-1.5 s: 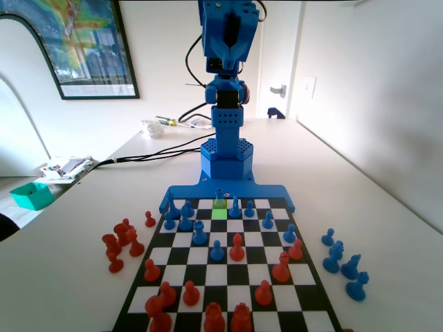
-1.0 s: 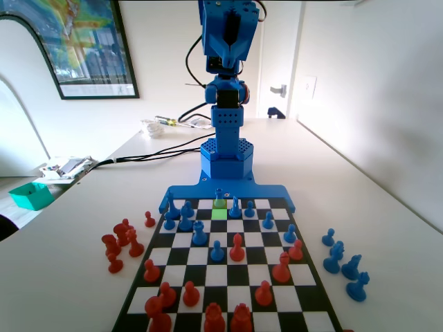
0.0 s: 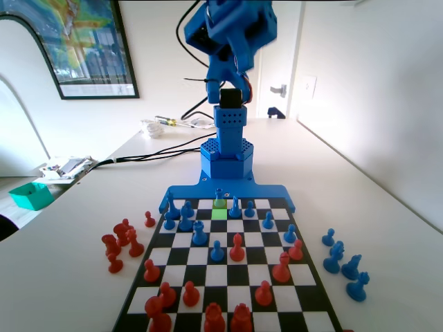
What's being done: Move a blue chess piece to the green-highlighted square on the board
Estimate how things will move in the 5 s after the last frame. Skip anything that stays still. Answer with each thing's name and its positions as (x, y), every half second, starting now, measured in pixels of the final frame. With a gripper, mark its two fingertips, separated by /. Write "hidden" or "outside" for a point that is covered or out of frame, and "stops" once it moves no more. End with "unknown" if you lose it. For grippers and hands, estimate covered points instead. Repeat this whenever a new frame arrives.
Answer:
gripper: (242, 97)/(242, 97) (229, 161)/(229, 161) (221, 171)/(225, 172) (217, 190)/(225, 191) (217, 198)/(227, 200) (213, 205)/(223, 208) (214, 208)/(225, 211) (215, 204)/(225, 207) (215, 200)/(226, 203) (216, 204)/(226, 207) (216, 209)/(219, 209)

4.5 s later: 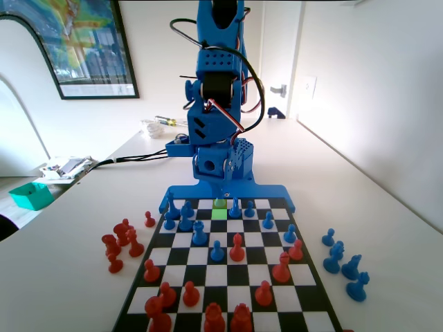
blue chess rook: (219, 199) (219, 198) (219, 196) (219, 199) (219, 207) stops
gripper: (216, 204)/(226, 207) (216, 209)/(219, 209) (215, 207)/(218, 208) (215, 212)/(218, 213) (215, 220)/(219, 221) (215, 220)/(226, 223) (214, 198)/(223, 201) (231, 131)/(231, 131) (233, 93)/(233, 93) (231, 97)/(231, 97) (229, 94)/(229, 94)

